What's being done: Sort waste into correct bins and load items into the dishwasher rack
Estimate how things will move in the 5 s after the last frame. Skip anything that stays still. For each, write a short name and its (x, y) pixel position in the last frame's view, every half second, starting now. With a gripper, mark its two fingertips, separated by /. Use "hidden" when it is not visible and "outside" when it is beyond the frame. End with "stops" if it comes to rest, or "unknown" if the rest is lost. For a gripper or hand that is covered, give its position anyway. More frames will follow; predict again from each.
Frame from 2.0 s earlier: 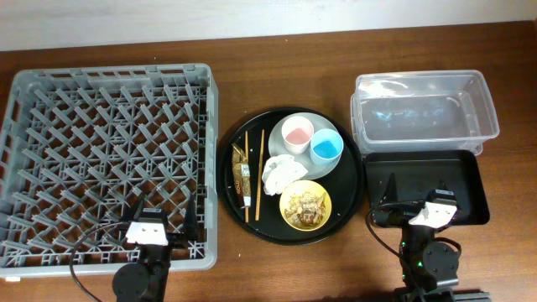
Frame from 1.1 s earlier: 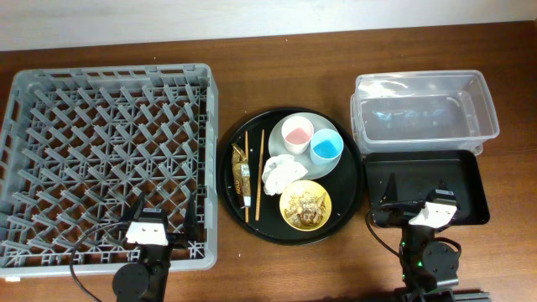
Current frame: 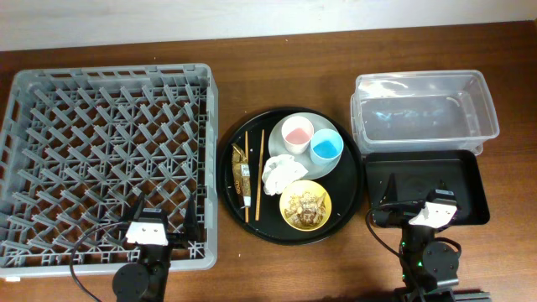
robot's left gripper: (144, 194)/(190, 196) (144, 195)/(190, 197) (131, 187)/(184, 193) (162, 157)/(208, 169) (193, 171)/(202, 172) (195, 187)/(202, 187) (233, 182)/(240, 183) (250, 202)/(264, 204) (252, 176)/(278, 181) (245, 174)/(285, 181) (245, 174)/(285, 181)

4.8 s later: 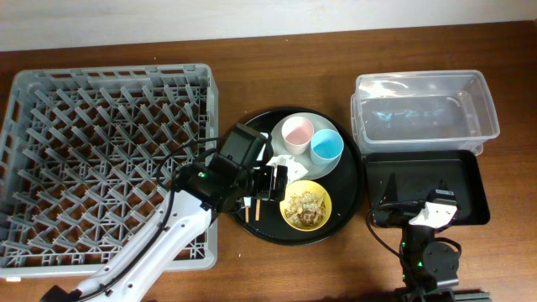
yellow bowl: (305, 206) (305, 206) (305, 206) (305, 206) (305, 206) (305, 206) (305, 206) (305, 206) (305, 206) (314, 208) (338, 189)
robot's left gripper: (245, 174)/(285, 181) (245, 174)/(285, 180) (245, 174)/(285, 180) (256, 143)/(296, 149) (227, 143)/(269, 144) (142, 164)/(189, 149) (142, 173)/(189, 158) stops
robot's right gripper: (394, 175)/(438, 181) (382, 174)/(426, 173) (386, 179)/(434, 172) (347, 192)/(384, 182) (348, 194)/(371, 192) (323, 186)/(342, 182) (281, 223)/(299, 215) (279, 226)/(288, 222) (283, 224)/(289, 221) (296, 228)/(296, 227) (313, 200)/(314, 200)

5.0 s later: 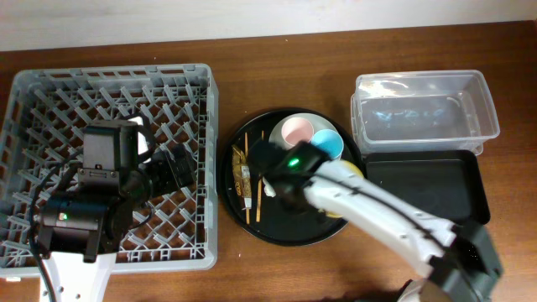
yellow bowl: (338, 189) (399, 163) (424, 162) (436, 165) (442, 164) (435, 159) (390, 142) (350, 145) (319, 179) (294, 206) (294, 206)
food scraps: hidden (403, 170) (427, 185) (426, 192) stops
robot's right gripper: (313, 200)/(314, 200) (382, 159)/(383, 159) (421, 158)/(421, 158) (435, 165)/(435, 165) (447, 164)/(447, 164) (453, 159)/(453, 159) (447, 128)/(447, 128) (311, 175)/(311, 175) (287, 217)/(288, 217) (292, 185)/(307, 180) (318, 154)/(329, 149)

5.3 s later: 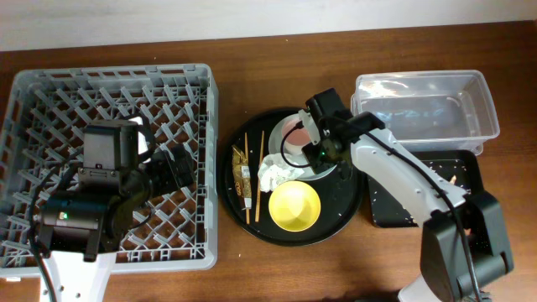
blue cup: hidden hidden (322, 142) (303, 150) (283, 155) (271, 161) (266, 155) (218, 130) (176, 110) (179, 112) (181, 116)
robot's left gripper: (141, 173)/(188, 159) (141, 173)/(188, 158) (142, 169)/(188, 154) (233, 146)/(256, 158) (256, 154)/(257, 171) (266, 162)/(265, 177) (264, 157)/(267, 171) (183, 141)/(206, 136) (161, 118)/(186, 111) (161, 115)/(186, 110) (169, 119)/(194, 116)
robot's right gripper: (314, 160)/(324, 154) (328, 151)/(328, 151) (324, 144)/(324, 144) (323, 160)/(323, 160) (304, 168)/(303, 168) (294, 175)/(294, 175) (299, 181)/(288, 155) (321, 165)/(329, 139) (325, 169)/(340, 144) (326, 173)/(341, 149) (326, 173)/(341, 149)

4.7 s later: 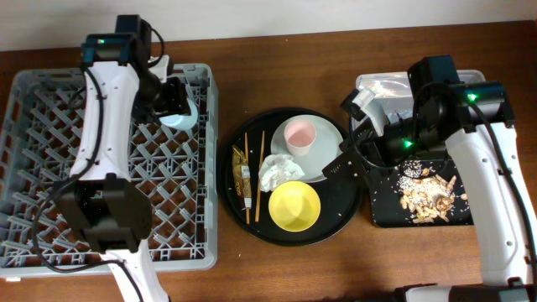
blue cup: (179, 113) (184, 119) (190, 129) (190, 128) (190, 128) (190, 128) (190, 128) (190, 128) (190, 128) (190, 128) hidden
pink cup: (300, 137) (300, 137) (300, 137) hidden hidden hidden hidden hidden hidden (363, 122) (309, 137)
robot's left gripper: (167, 118)/(192, 113) (160, 121)/(198, 116) (164, 120)/(203, 112) (147, 116)/(194, 107) (147, 116)/(194, 107) (147, 116)/(194, 107) (147, 116)/(194, 107) (147, 116)/(194, 107) (147, 114)/(194, 106) (162, 91)/(206, 89) (239, 104)/(249, 129)
robot's right gripper: (326, 173)/(341, 149) (326, 173)/(341, 149) (318, 147)/(329, 135) (286, 137)/(306, 130) (281, 142)/(294, 137) (284, 143)/(290, 140) (285, 144)/(291, 142) (295, 149)/(295, 148) (298, 117)/(299, 116) (360, 130)/(360, 130) (326, 144)/(326, 144)

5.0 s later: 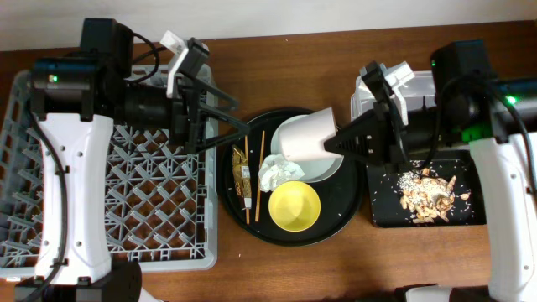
pink cup: (309, 137) (303, 124) (296, 124) (290, 123) (279, 117) (192, 117) (186, 149) (185, 159) (186, 165) (189, 169) (190, 171)
robot's left gripper: (239, 104)/(249, 129) (277, 114)/(281, 149) (287, 117)/(289, 154) (289, 126)/(290, 148) (262, 127)/(276, 141) (171, 137)/(201, 139) (173, 161)/(200, 161) (170, 173)/(196, 172) (169, 173)/(198, 173) (165, 173)/(199, 172) (65, 172)/(112, 150)
robot's right gripper: (326, 144)/(326, 144) (325, 135)/(325, 135) (317, 133)/(317, 133) (312, 138)/(312, 137) (309, 160)/(305, 121) (310, 160)/(322, 121) stops

